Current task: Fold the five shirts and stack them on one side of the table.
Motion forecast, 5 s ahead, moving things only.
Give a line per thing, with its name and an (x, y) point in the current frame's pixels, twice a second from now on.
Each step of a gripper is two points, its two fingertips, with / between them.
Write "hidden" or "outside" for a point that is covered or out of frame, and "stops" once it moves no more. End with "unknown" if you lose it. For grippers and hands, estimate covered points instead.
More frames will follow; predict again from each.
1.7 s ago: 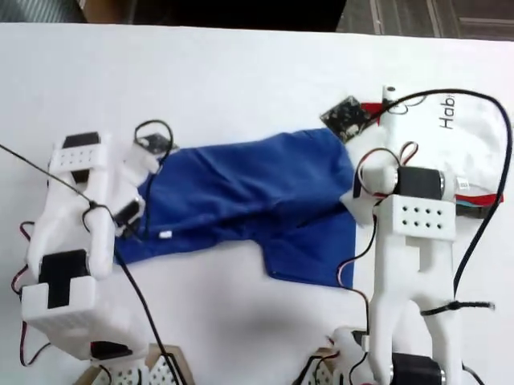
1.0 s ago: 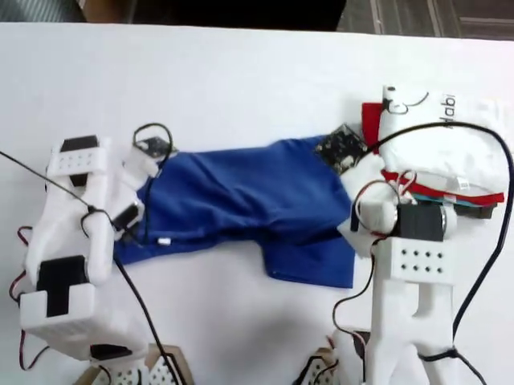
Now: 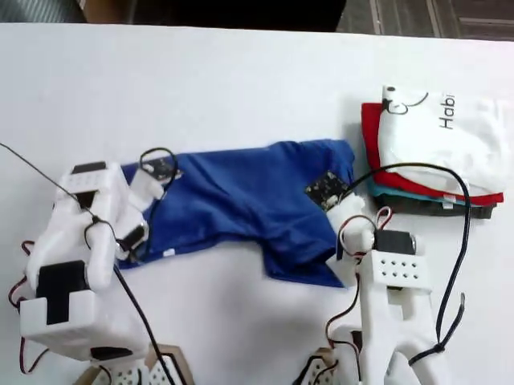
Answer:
blue shirt: (239, 207) (239, 207) (239, 206) (239, 207) (236, 206) (225, 201) (213, 194) stops
left gripper: (137, 258)/(132, 259) (130, 235)/(124, 236) (123, 212)/(116, 213) (137, 197)/(115, 194) (139, 188)/(112, 183) (125, 180)/(102, 176) (107, 167)/(89, 167) (111, 172)/(91, 172) (123, 200)/(100, 198) (130, 219)/(106, 216) (131, 227)/(107, 223)
right gripper: (337, 261)/(342, 258) (342, 246)/(351, 239) (347, 230)/(359, 221) (333, 206)/(346, 196) (316, 180)/(331, 170) (303, 160)/(318, 151) (291, 156)/(306, 147) (273, 177)/(288, 166) (266, 229)/(279, 218) (254, 259)/(265, 247) (244, 269)/(256, 256)

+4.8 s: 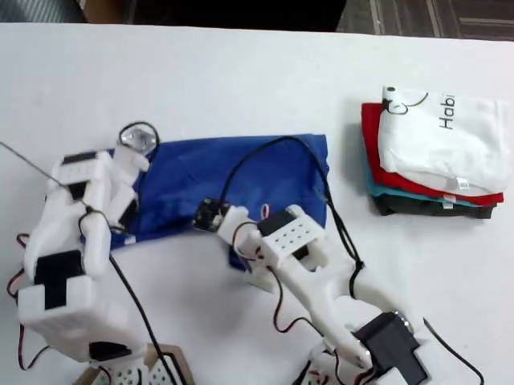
right gripper: (245, 268)/(256, 255) (244, 271)/(255, 257) (242, 274)/(253, 259) (245, 270)/(256, 255) (245, 264)/(255, 250) (240, 257)/(249, 243) (233, 249)/(243, 236) (231, 245)/(239, 235) (231, 245)/(240, 235) (228, 253)/(238, 242) (232, 249)/(243, 237)

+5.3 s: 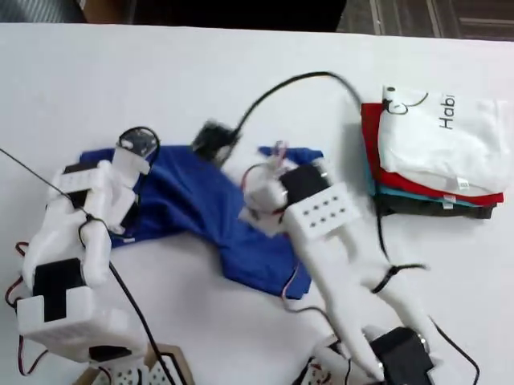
right gripper: (250, 216)/(263, 204) (280, 170)/(293, 160) (300, 148)/(312, 140) (269, 160)/(283, 150) (251, 188)/(268, 179) (240, 227)/(262, 219) (230, 266)/(256, 259) (229, 267)/(254, 260) (235, 260)/(259, 256) (242, 263)/(261, 258) (248, 263)/(260, 259)

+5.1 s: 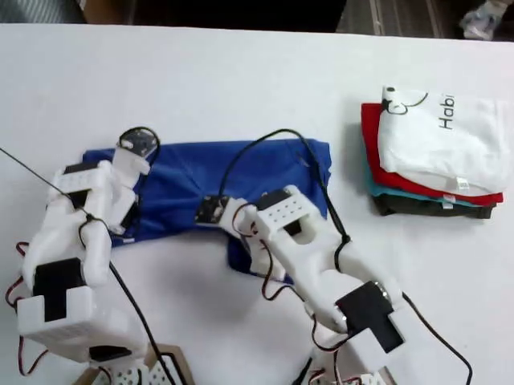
blue shirt: (214, 199) (213, 205) (206, 190) stops
right gripper: (250, 263)/(259, 259) (255, 266)/(259, 262) (259, 197)/(263, 193) (263, 172)/(268, 168) (275, 153)/(289, 147) (278, 157)/(295, 149) (273, 175)/(289, 167) (269, 154)/(286, 145) (264, 167)/(281, 158) (244, 173)/(261, 163) (238, 163)/(255, 153)

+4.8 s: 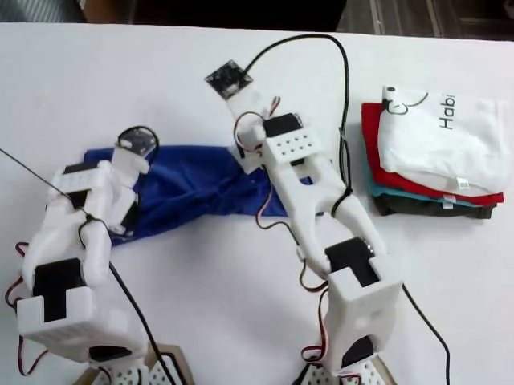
left gripper: (130, 229)/(107, 225) (130, 229)/(107, 225) (130, 229)/(107, 225) (130, 229)/(107, 225) (130, 229)/(107, 225) (129, 225)/(105, 221) (123, 208)/(98, 203) (102, 196)/(72, 192) (102, 201)/(60, 202) (109, 201)/(70, 202) (115, 200)/(85, 197)
right gripper: (241, 160)/(258, 150) (235, 167)/(251, 157) (228, 174)/(244, 164) (222, 180)/(237, 171) (251, 166)/(266, 156) (275, 155)/(291, 145) (278, 159)/(294, 149) (285, 193)/(300, 182) (298, 261)/(314, 251) (310, 280)/(325, 269) (335, 283)/(350, 272)

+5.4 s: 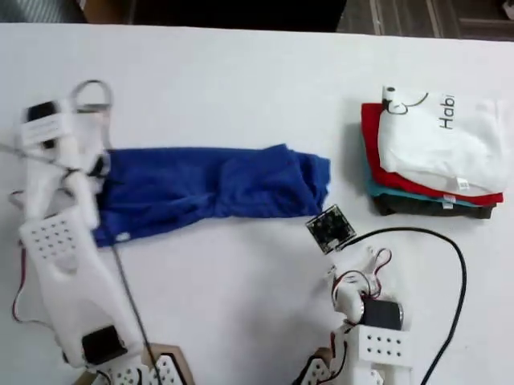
blue shirt: (200, 188) (186, 189) (181, 190) (205, 189) (205, 189) (200, 188) (196, 187) stops
left gripper: (102, 192)/(93, 193) (119, 178)/(111, 179) (155, 169)/(148, 169) (242, 182)/(233, 177) (235, 185)/(208, 175) (173, 170)/(150, 162) (162, 177)/(143, 169) (137, 184)/(115, 179) (58, 213)/(34, 214) (45, 229)/(22, 232) (49, 243)/(28, 246)
right gripper: (332, 278)/(348, 266) (341, 272)/(358, 263) (349, 267)/(367, 261) (349, 267)/(367, 261) (349, 267)/(367, 261) (349, 267)/(367, 261) (349, 267)/(367, 261) (338, 255)/(356, 247) (311, 224)/(329, 214) (251, 200)/(266, 189) (182, 178)/(195, 167)

